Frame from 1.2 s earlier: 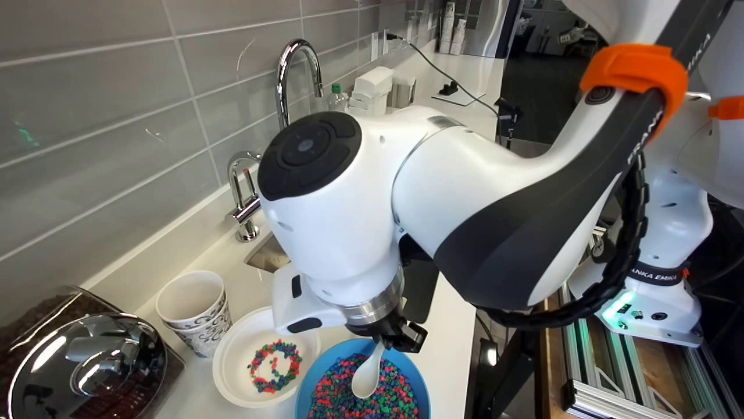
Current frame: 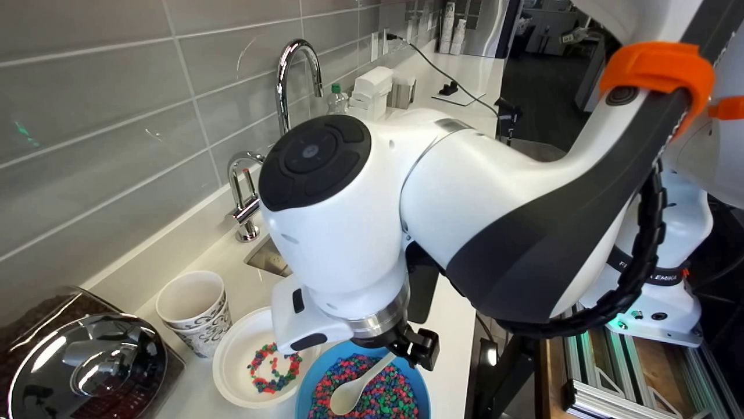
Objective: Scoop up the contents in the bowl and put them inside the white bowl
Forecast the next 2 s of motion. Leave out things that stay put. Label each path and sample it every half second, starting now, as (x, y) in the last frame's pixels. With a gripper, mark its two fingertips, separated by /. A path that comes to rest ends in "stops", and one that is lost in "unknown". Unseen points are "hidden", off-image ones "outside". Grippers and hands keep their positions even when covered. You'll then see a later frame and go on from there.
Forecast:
gripper: (362, 333)/(410, 355) (358, 331)/(414, 361) (375, 315)/(426, 365) (405, 277)/(439, 339) (411, 264)/(437, 327)

